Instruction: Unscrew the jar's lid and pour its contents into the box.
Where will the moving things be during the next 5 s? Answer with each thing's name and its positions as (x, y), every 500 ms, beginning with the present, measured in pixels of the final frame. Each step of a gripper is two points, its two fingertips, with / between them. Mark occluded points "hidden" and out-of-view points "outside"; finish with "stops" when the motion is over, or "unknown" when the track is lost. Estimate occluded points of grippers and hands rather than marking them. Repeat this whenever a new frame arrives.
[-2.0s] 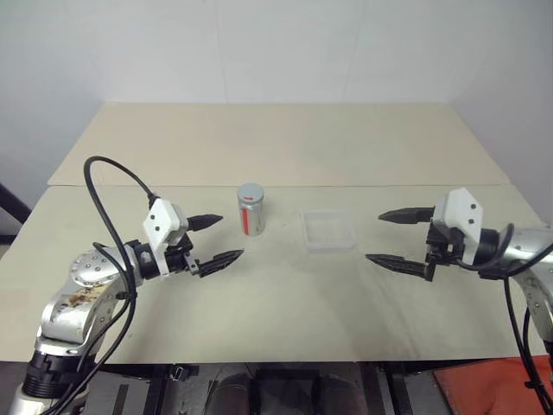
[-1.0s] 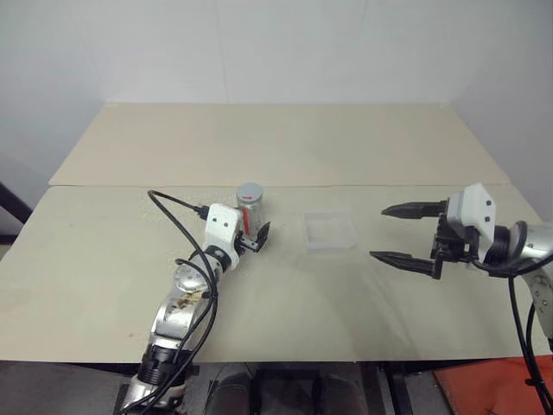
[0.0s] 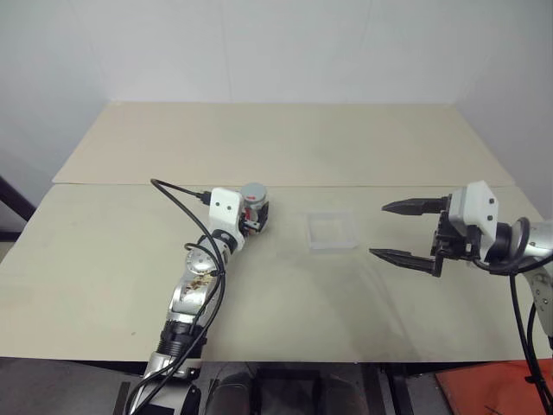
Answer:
silver jar with red stripe: (254, 212) (255, 209) (268, 217) (279, 218) (282, 218) (281, 218) (279, 232) (276, 222) (282, 219) (280, 219) (276, 219)
grey lid with red arrow: (253, 192) (254, 188) (266, 191) (277, 190) (281, 190) (280, 191) (280, 204) (276, 195) stops
left gripper: (242, 198)/(268, 202) (244, 195)/(267, 200) (266, 196)/(281, 212) (280, 195)/(292, 216) (284, 195)/(295, 218) (283, 195)/(294, 219) (282, 207)/(290, 234) (278, 197)/(288, 223) (283, 195)/(294, 220) (282, 195)/(292, 219) (278, 195)/(289, 219)
right gripper: (381, 207)/(369, 250) (384, 207)/(371, 250) (330, 171)/(312, 209) (294, 162)/(273, 195) (282, 169)/(263, 201) (275, 176)/(264, 201) (264, 188)/(275, 220) (274, 168)/(271, 206) (272, 154)/(253, 192) (271, 163)/(251, 197) (283, 170)/(262, 204)

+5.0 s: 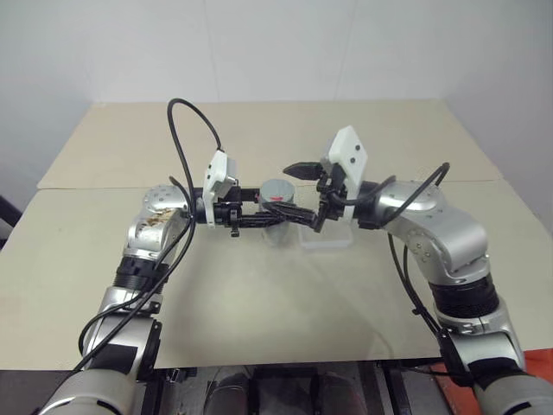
silver jar with red stripe: (276, 219) (269, 221) (277, 215) (276, 214) (274, 213) (271, 216) (270, 216) (266, 219) (264, 218) (257, 221) (264, 219)
grey lid with red arrow: (276, 192) (268, 195) (276, 188) (276, 186) (273, 185) (270, 189) (270, 189) (265, 191) (264, 190) (257, 194) (263, 191)
left gripper: (278, 195)/(289, 219) (271, 197)/(282, 222) (279, 191)/(290, 213) (277, 189)/(289, 213) (276, 188)/(286, 212) (273, 191)/(283, 215) (272, 192)/(283, 217) (268, 195)/(278, 220) (265, 194)/(276, 217) (260, 197)/(270, 221) (265, 195)/(276, 218)
right gripper: (283, 170)/(262, 204) (344, 155)/(319, 182) (289, 156)/(270, 193) (266, 159)/(246, 192) (287, 165)/(270, 200) (309, 156)/(294, 190) (264, 163)/(250, 198) (251, 169)/(236, 201) (265, 169)/(252, 202) (312, 159)/(294, 186) (297, 158)/(283, 192)

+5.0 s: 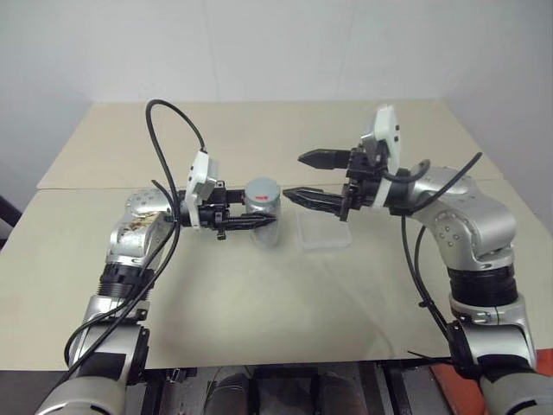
silver jar with red stripe: (264, 219) (266, 220) (266, 220) (266, 220) (266, 219) (262, 217) (263, 206) (274, 185) (314, 163) (327, 171) (327, 169)
grey lid with red arrow: (263, 191) (266, 193) (266, 193) (265, 192) (279, 191) (346, 186) (384, 211) (387, 226) stops
left gripper: (265, 195)/(276, 218) (269, 197)/(279, 221) (268, 197)/(279, 220) (268, 196)/(279, 220) (267, 197)/(278, 219) (263, 198)/(274, 219) (264, 187)/(277, 206) (273, 173)/(288, 192) (321, 156)/(332, 166) (336, 165)/(346, 174) (337, 162)/(347, 169)
right gripper: (297, 158)/(283, 192) (268, 169)/(252, 204) (267, 172)/(252, 203) (263, 176)/(251, 203) (275, 178)/(263, 201) (344, 175)/(330, 193) (382, 204)/(369, 211) (387, 198)/(367, 220) (379, 195)/(361, 220) stops

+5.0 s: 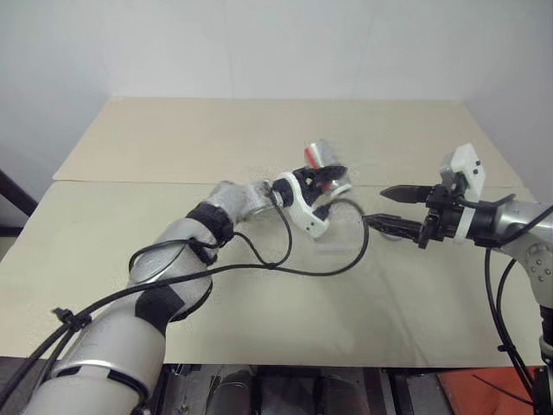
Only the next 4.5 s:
silver jar with red stripe: (327, 169) (284, 171) (289, 143) (329, 172) (331, 171) (301, 161) (274, 171) (263, 203) stops
left gripper: (337, 162)/(347, 169) (277, 164)/(297, 171) (278, 135)/(299, 148) (334, 169)/(344, 181) (333, 168)/(345, 180) (294, 154)/(313, 168) (264, 162)/(288, 170) (251, 190)/(277, 198) (242, 198)/(267, 217) (215, 180)/(240, 211)
right gripper: (379, 193)/(362, 219) (384, 192)/(365, 217) (383, 194)/(364, 219) (393, 183)/(371, 208) (393, 179)/(371, 204) (391, 177)/(370, 200) (391, 176)/(369, 200) (391, 178)/(369, 202) (391, 185)/(370, 209) (396, 192)/(376, 218)

